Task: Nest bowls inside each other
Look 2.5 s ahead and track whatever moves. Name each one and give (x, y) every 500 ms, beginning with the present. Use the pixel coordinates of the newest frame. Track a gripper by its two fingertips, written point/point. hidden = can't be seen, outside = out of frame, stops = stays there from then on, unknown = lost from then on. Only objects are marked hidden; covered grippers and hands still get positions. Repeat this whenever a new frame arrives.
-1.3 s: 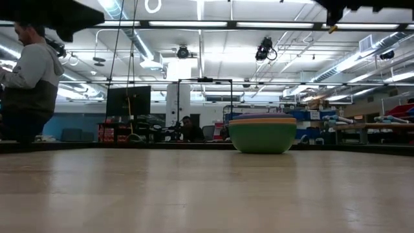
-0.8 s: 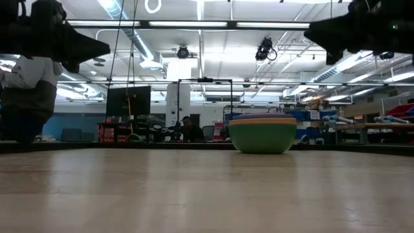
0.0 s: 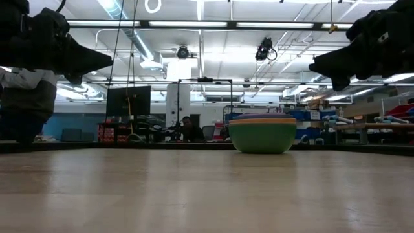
robot's right gripper: (314, 63)/(309, 68) (331, 61)/(322, 65) (331, 69)/(323, 73) stops

